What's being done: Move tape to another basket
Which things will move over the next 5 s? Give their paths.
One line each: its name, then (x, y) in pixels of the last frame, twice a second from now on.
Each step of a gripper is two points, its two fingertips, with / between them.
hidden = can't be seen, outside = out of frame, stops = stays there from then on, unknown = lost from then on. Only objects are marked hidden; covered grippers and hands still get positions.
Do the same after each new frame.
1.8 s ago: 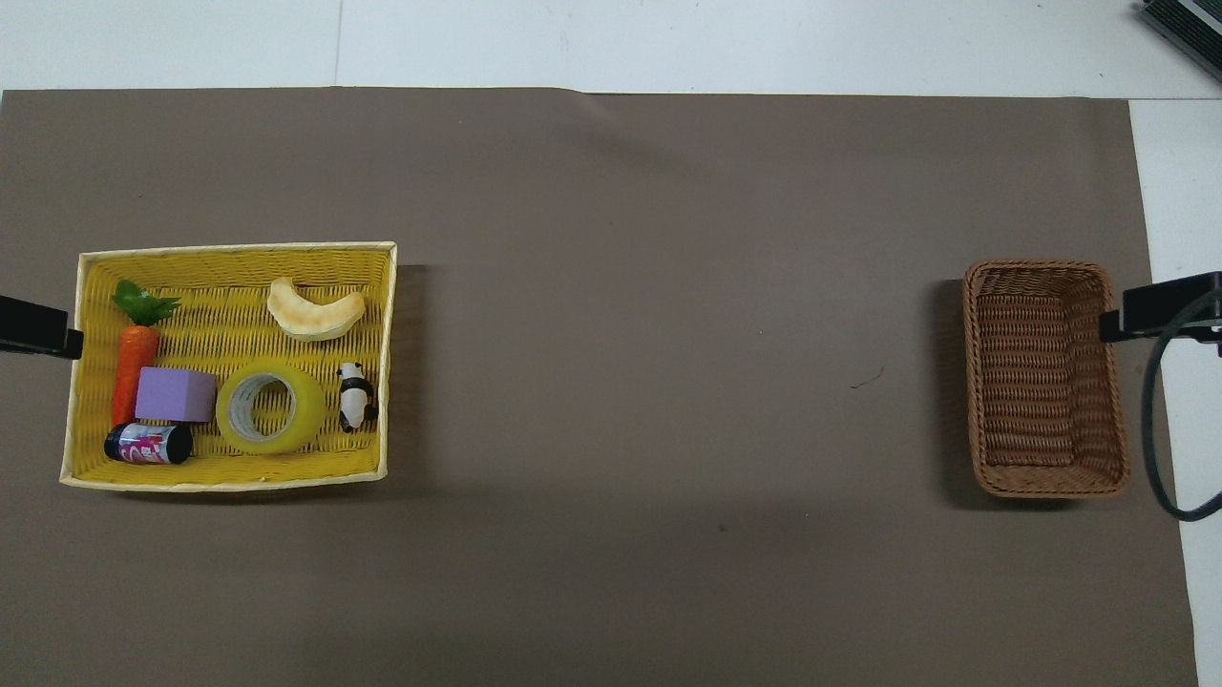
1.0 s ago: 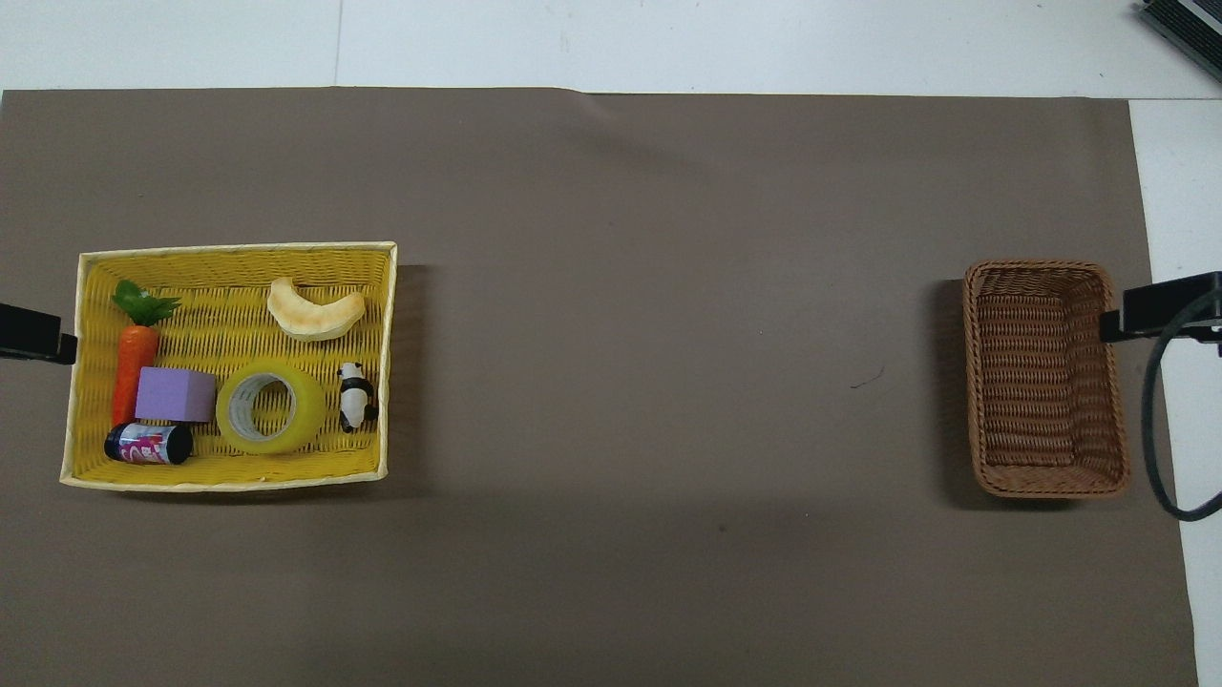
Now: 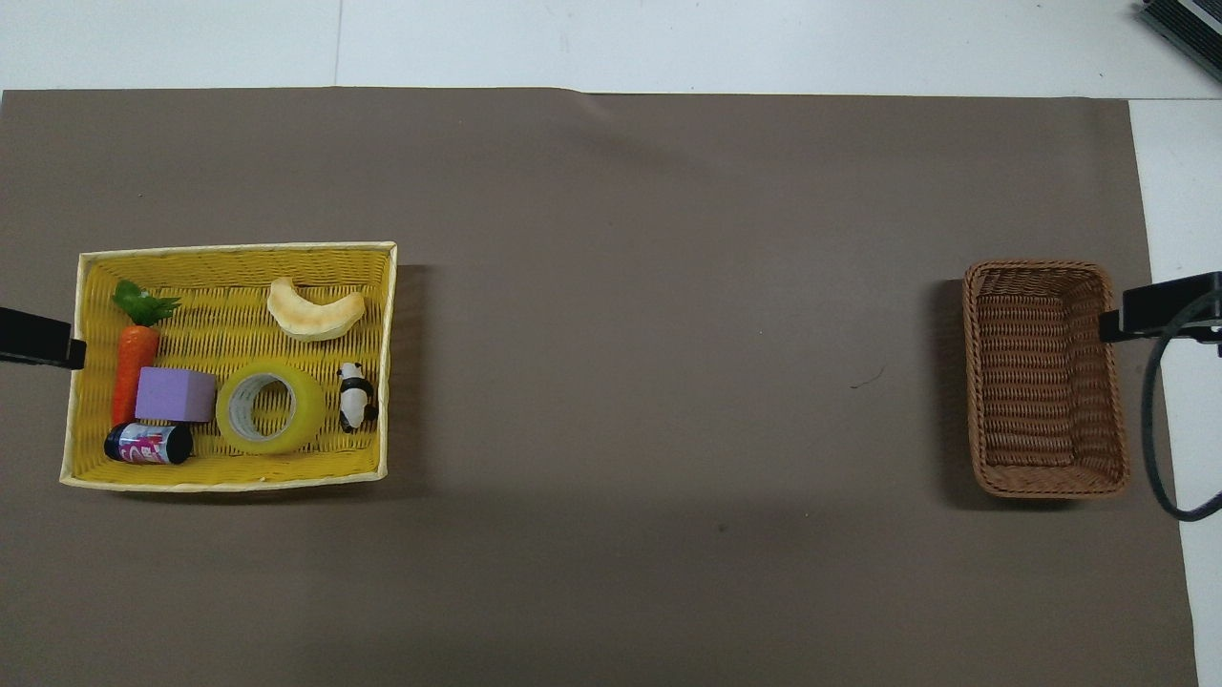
yellow tape roll: (269, 406) (269, 406) (269, 406) (269, 406) (269, 406) (269, 406) (269, 406) (269, 406) (274, 410) (274, 415) (244, 397)
robot's left gripper: (69, 353)/outside (97, 353)/outside (165, 370)/(73, 357) (183, 390)/(107, 361) (243, 402)/(186, 373) (248, 399)/(216, 382) (252, 388)/(212, 365) (263, 402)/(227, 374) (269, 409)/(233, 381) (258, 402)/(246, 392) (217, 380)/(211, 376)

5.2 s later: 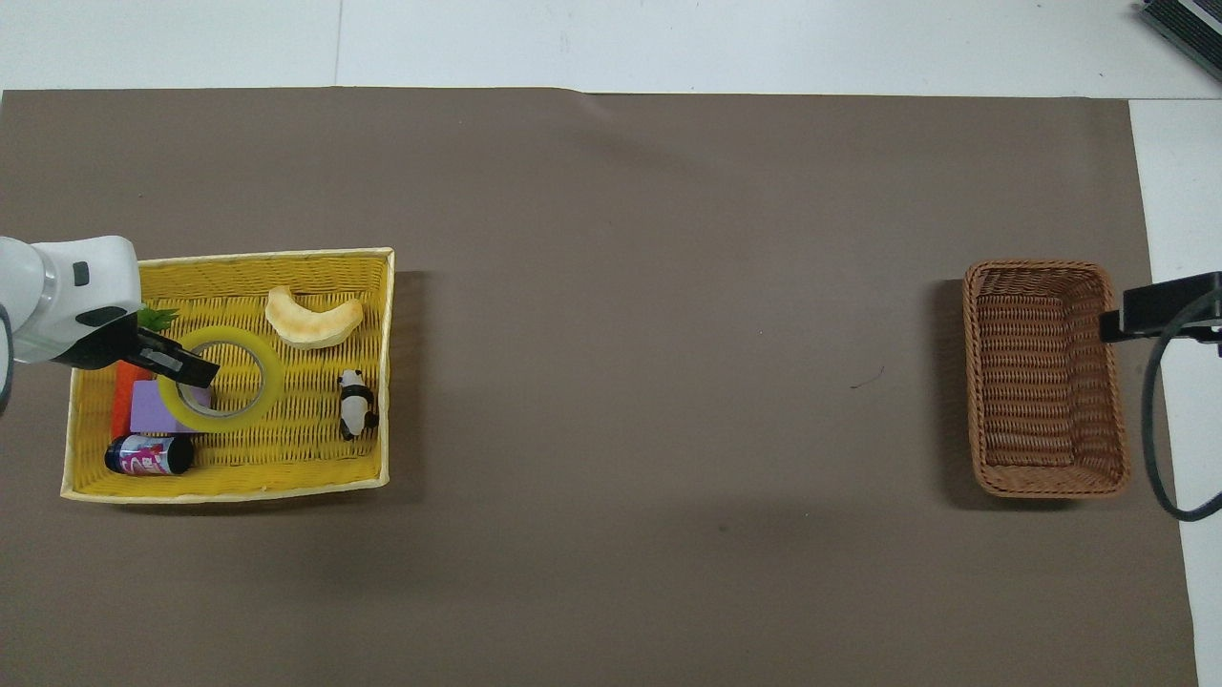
yellow tape roll: (220, 378) (279, 368) (441, 385) (603, 403) (690, 418) (708, 425) (717, 430) (720, 428) (731, 437) (747, 449) (773, 439)
robot's left gripper: (197, 365)/(191, 361) (261, 361)/(254, 359) (412, 380)/(405, 379) (585, 405)/(577, 405) (660, 418)/(651, 419) (676, 430)/(667, 431) (681, 430)/(672, 431) (685, 430)/(676, 431) (688, 431)/(679, 432) (711, 450)/(702, 452) (732, 444)/(688, 449)
robot's right gripper: (1220, 342)/(1109, 328) (1220, 342)/(1109, 328) (1220, 342)/(1109, 328) outside/(1116, 332) (1134, 355)/(1032, 347) (976, 337)/(901, 329) (873, 367)/(816, 369) (834, 425)/(779, 437) (825, 427)/(770, 439) (795, 435)/(755, 443) (775, 439)/(771, 440)

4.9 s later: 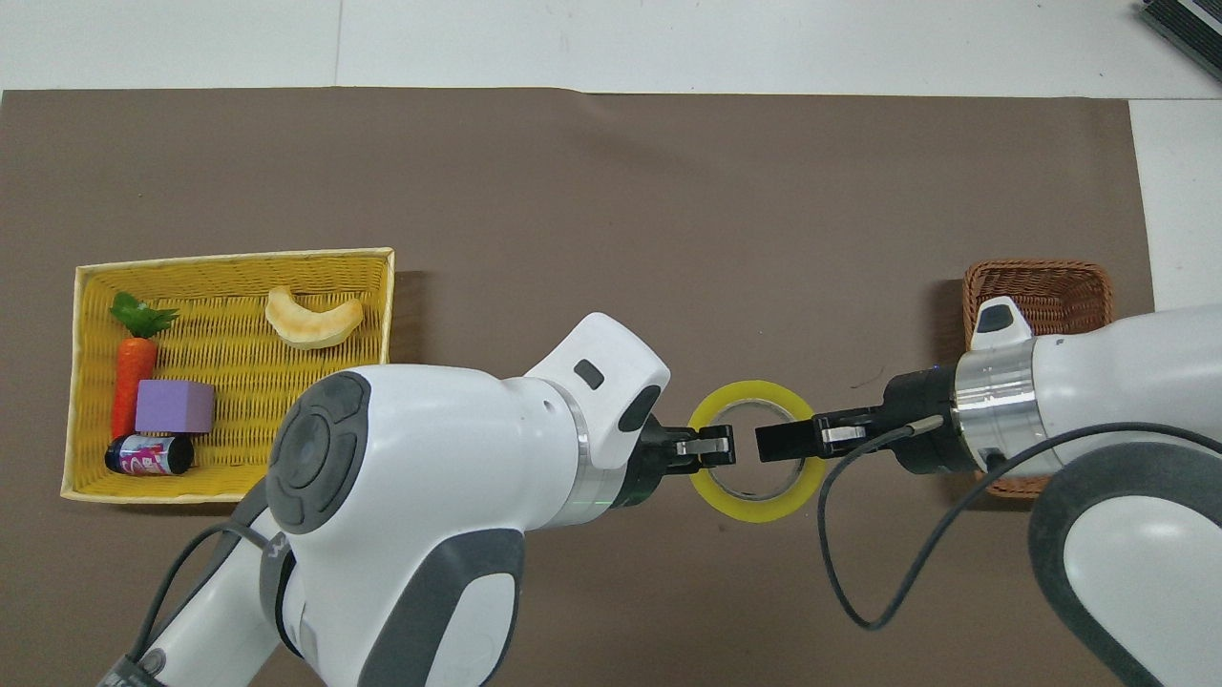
yellow tape roll: (754, 452) (831, 400) (966, 338) (1061, 325) (1065, 353) (1052, 368) (1056, 367) (1070, 366) stops
robot's left gripper: (725, 448)/(698, 451) (742, 431)/(650, 445) (567, 371)/(480, 395) (385, 333)/(297, 354) (189, 346)/(87, 348) (137, 354)/(27, 348) stops
robot's right gripper: (773, 442)/(764, 443) (779, 433)/(779, 433) (991, 333)/(991, 333) (1074, 329)/(1074, 329) (1090, 361)/(1090, 361) (1065, 374)/(1064, 374) (1076, 380)/(1045, 375) (1176, 317)/(1113, 311) (1192, 263)/(1114, 265) (1171, 299)/(1078, 288) (1153, 368)/(1042, 344)

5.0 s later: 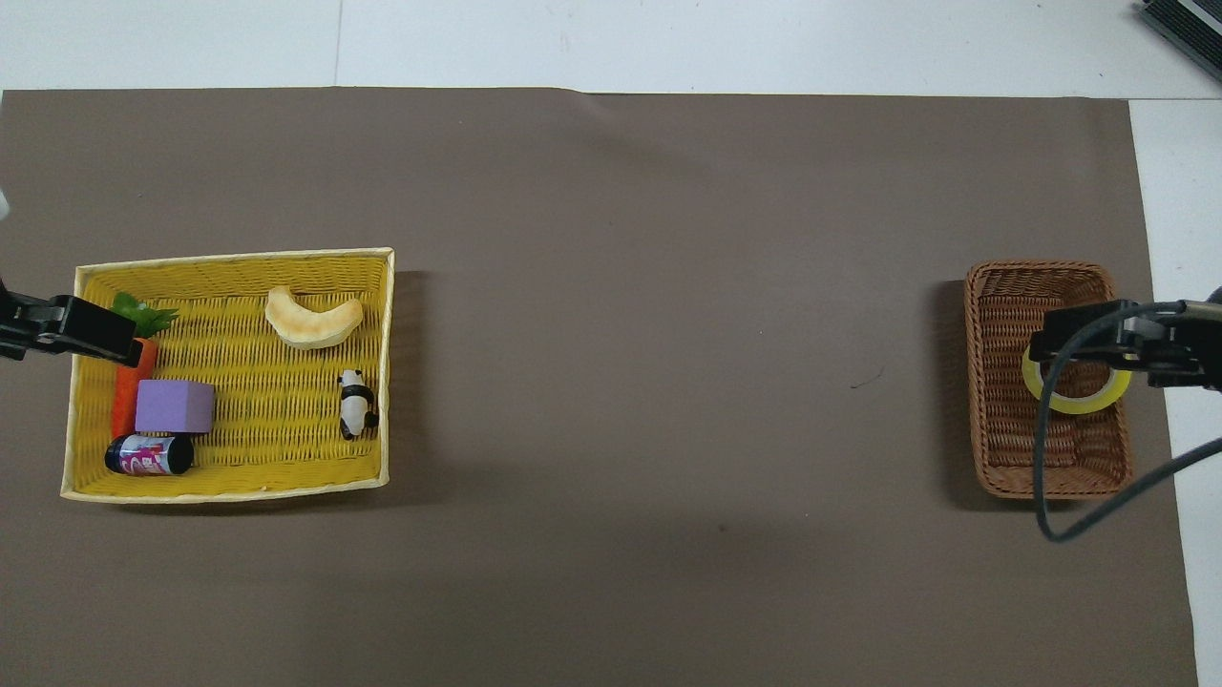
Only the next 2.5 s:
robot's right gripper: (1151, 370)/(1039, 347) outside/(1151, 389) outside/(1125, 391) outside/(1134, 383) outside/(1132, 383) outside/(1146, 374)

